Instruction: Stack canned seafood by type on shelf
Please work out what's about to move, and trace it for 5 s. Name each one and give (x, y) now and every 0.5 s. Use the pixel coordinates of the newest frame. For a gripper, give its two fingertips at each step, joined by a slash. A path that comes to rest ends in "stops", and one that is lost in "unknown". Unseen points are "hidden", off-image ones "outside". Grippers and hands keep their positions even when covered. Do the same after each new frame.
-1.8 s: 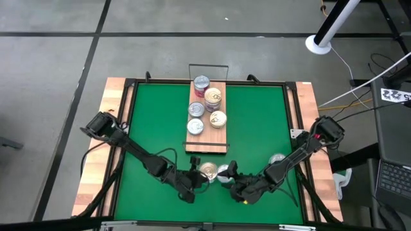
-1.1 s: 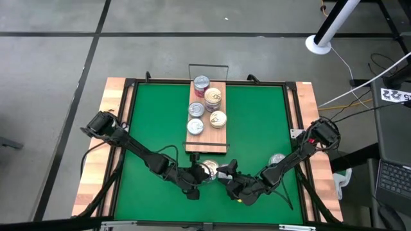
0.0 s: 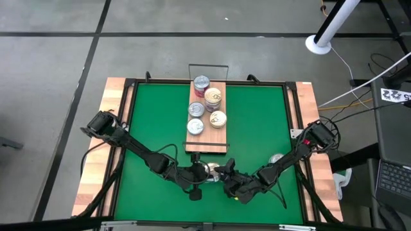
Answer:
gold-lidded seafood can: (213, 171) (212, 173) (225, 160) (237, 148) (246, 129) (246, 115) (238, 118) (228, 119) (219, 119) stops
robot's left gripper: (213, 177)/(213, 177) (212, 178)/(212, 183) (209, 179)/(209, 186) (209, 179)/(208, 186) (209, 179)/(208, 186) (208, 179)/(207, 185) stops
robot's right gripper: (216, 174)/(215, 168) (216, 178)/(214, 172) (229, 181)/(228, 175) (248, 161)/(248, 155) (246, 133)/(246, 128) (261, 112)/(263, 105) (237, 124)/(238, 116) (226, 123)/(226, 116) (223, 122)/(223, 115) (223, 119)/(222, 113) (222, 118)/(222, 111)

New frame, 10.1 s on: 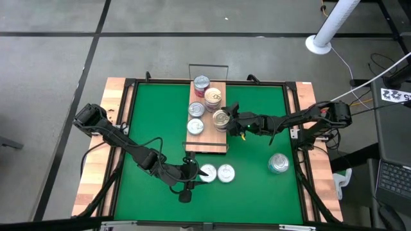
robot's left gripper: (208, 176)/(208, 183) (208, 176)/(208, 183) (208, 176)/(208, 183) (208, 176)/(208, 183) (208, 176)/(208, 183) (208, 176)/(208, 183) (209, 176)/(208, 183) (217, 158)/(218, 165) (223, 124)/(224, 130) (204, 114)/(207, 117) (206, 119)/(209, 121)
robot's right gripper: (224, 116)/(222, 108) (221, 114)/(219, 106) (226, 113)/(223, 106) (225, 116)/(222, 108) (225, 115)/(222, 108) (223, 122)/(219, 115) stops

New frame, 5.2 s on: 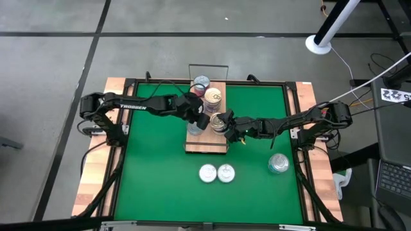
gold-lidded seafood can: (218, 122) (218, 122) (219, 121) (219, 122) (219, 122) (219, 122) (220, 123) (220, 123) (218, 126) (217, 130) (217, 130)
robot's right gripper: (221, 121)/(217, 115) (221, 121)/(217, 115) (221, 121)/(217, 115) (221, 120)/(218, 114) (222, 119)/(218, 113) (224, 119)/(220, 113) (225, 117)/(221, 112) (226, 118)/(222, 112) (228, 117)/(223, 111) (231, 113)/(226, 107) (231, 113)/(226, 107)

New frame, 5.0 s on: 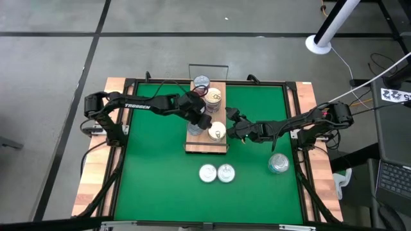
robot's left gripper: (209, 124)/(212, 126) (213, 113)/(215, 116) (209, 139)/(207, 146) (206, 182)/(203, 190) (210, 183)/(208, 190) (206, 180)/(203, 186) (204, 176)/(201, 182) (204, 174)/(203, 176) (204, 176)/(204, 176) (207, 181)/(207, 181) (211, 182)/(211, 182)
robot's right gripper: (231, 113)/(226, 107) (233, 110)/(229, 104) (243, 101)/(244, 93) (251, 99)/(256, 92) (241, 118)/(247, 110) (233, 155)/(236, 143) (233, 163)/(234, 150) stops

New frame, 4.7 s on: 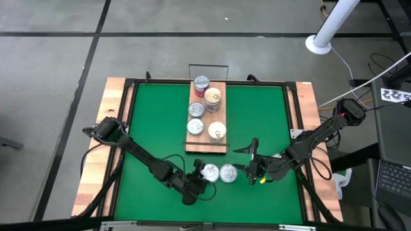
silver seafood can: (210, 173) (212, 173) (215, 173) (209, 167) (203, 167) (194, 168) (185, 165) (175, 160) (168, 152) (167, 137) (174, 124)
robot's left gripper: (209, 182)/(209, 182) (212, 182)/(212, 182) (215, 183)/(215, 183) (208, 175)/(208, 175) (205, 175)/(205, 175) (196, 177)/(196, 177) (187, 174)/(187, 174) (178, 168)/(178, 168) (171, 161)/(171, 161) (170, 147)/(170, 147) (177, 132)/(177, 132)

